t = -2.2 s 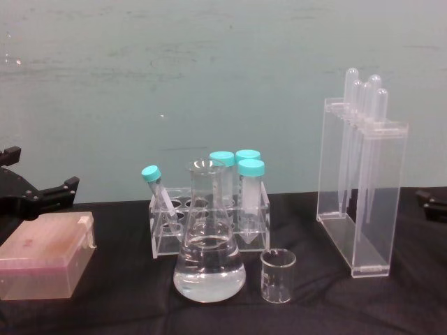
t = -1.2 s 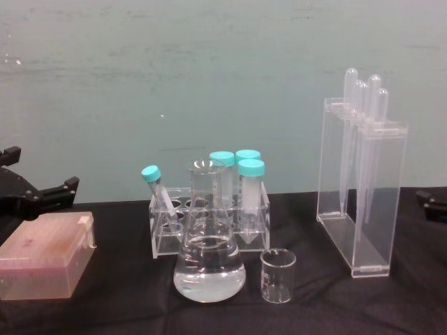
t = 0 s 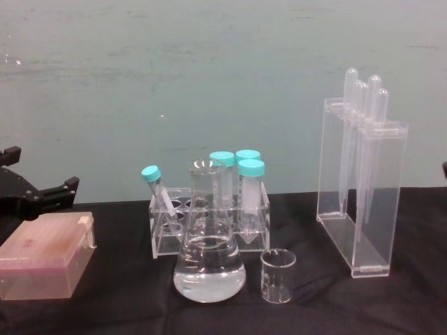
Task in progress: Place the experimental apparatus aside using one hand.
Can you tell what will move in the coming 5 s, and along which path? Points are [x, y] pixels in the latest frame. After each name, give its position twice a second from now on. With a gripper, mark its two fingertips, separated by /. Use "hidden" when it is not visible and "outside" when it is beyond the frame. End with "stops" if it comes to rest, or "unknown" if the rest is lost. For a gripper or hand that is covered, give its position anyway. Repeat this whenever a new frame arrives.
robot's right gripper: outside outside [424, 105]/outside [389, 83]/outside [375, 91]/[440, 77] [355, 105]/[422, 95] [340, 111]/[407, 102] [347, 110]/[414, 101] [347, 112]/[412, 104] [343, 116]/[408, 109] [339, 122]/[402, 115]

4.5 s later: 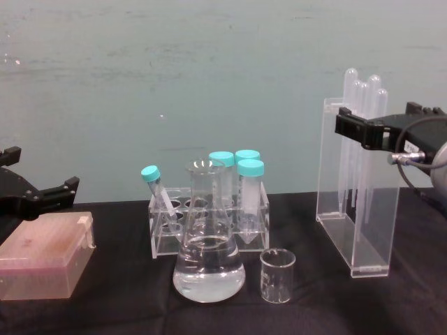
robot's right gripper: [343, 116]/[408, 109] [339, 122]/[402, 115] [338, 121]/[399, 114] [336, 122]/[396, 115] [335, 125]/[394, 118] [330, 127]/[389, 119] stops

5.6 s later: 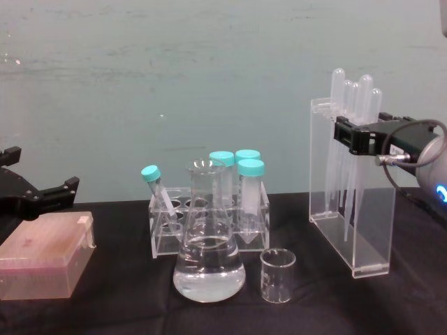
clear acrylic pipette rack with droppers: [353, 181] [353, 180] [356, 178] [361, 176] [368, 172] [374, 165] [389, 156] [407, 152] [423, 148] [434, 148] [440, 149]
robot's right gripper: [342, 125]/[379, 120] [342, 124]/[379, 120] [345, 118]/[381, 115] [348, 115]/[385, 112] [353, 109]/[390, 105] [359, 103]/[397, 99] [373, 96]/[411, 92] [396, 89]/[434, 86] [419, 87]/outside [441, 90]/outside outside

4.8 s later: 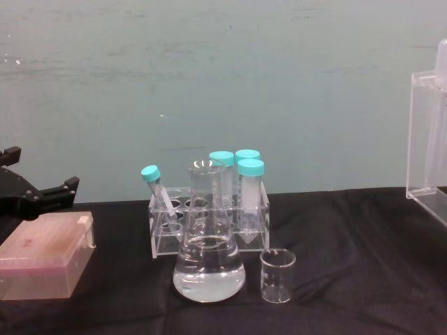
clear acrylic pipette rack with droppers: [439, 149] [441, 150] [443, 153] [443, 155] [443, 158] [444, 160] [445, 164] stops

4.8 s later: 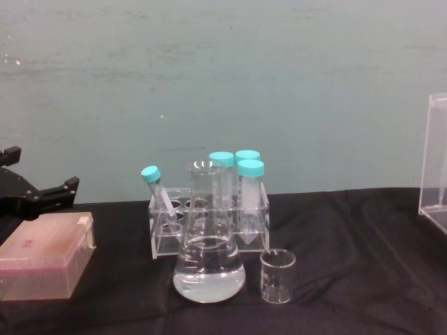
robot's right gripper: outside outside outside outside outside outside outside outside [421, 71]/outside [384, 95]/[430, 77] [358, 131]/[397, 111]

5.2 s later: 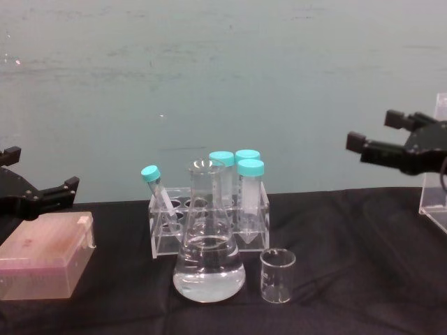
robot's right gripper: [347, 142]/[384, 119] [318, 175]/[349, 144] [296, 197]/[322, 162] [279, 224]/[299, 186] [272, 249]/[288, 206] [267, 264]/[280, 219] [262, 267]/[275, 223] [262, 273]/[274, 231] [258, 276]/[271, 233] [257, 280]/[270, 238] [258, 279]/[271, 238]

